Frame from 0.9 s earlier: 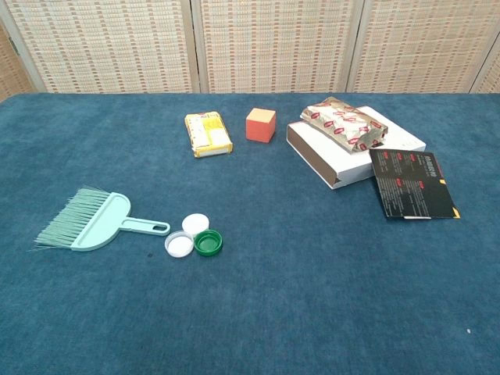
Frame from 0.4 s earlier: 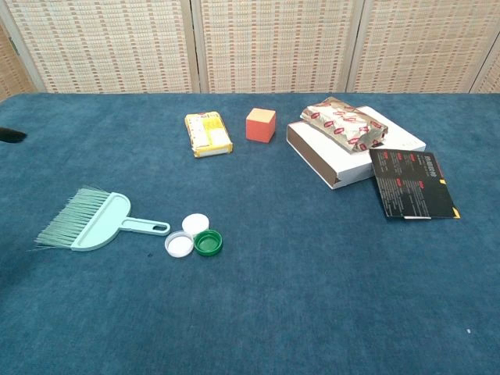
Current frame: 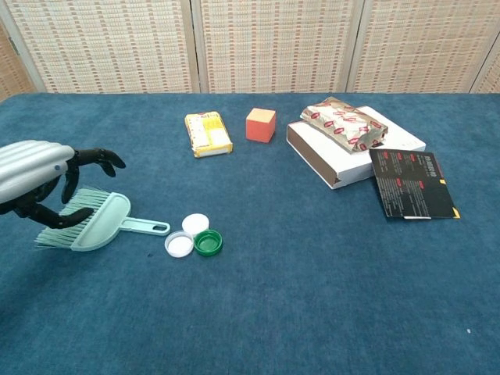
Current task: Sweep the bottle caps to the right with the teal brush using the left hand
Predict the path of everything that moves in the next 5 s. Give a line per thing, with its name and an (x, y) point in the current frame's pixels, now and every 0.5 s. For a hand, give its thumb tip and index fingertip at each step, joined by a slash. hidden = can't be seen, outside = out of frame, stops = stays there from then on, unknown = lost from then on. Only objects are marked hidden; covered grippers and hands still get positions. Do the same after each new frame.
teal hand brush: (95, 221) (95, 221) (94, 223) (91, 224) (115, 195) (145, 190) (189, 207) (236, 214) (218, 200) (110, 197) (59, 225)
white bottle cap: (195, 225) (195, 225) (195, 225) (195, 225) (195, 225) (195, 225) (209, 229) (232, 236) (249, 241) stops
translucent white bottle cap: (179, 244) (179, 244) (179, 244) (179, 244) (179, 244) (179, 244) (192, 249) (218, 258) (238, 264) stops
green bottle cap: (208, 242) (208, 242) (208, 242) (208, 242) (208, 242) (208, 242) (222, 246) (248, 255) (269, 262) stops
left robot hand: (91, 211)/(124, 166) (129, 228)/(155, 195) (128, 237)/(145, 220) (128, 235)/(140, 220) (146, 191)/(155, 172) (154, 161)/(165, 145) (204, 182)/(213, 175) (255, 191)/(264, 187) (239, 181)/(246, 176) (136, 186)/(150, 173) (82, 214)/(110, 172)

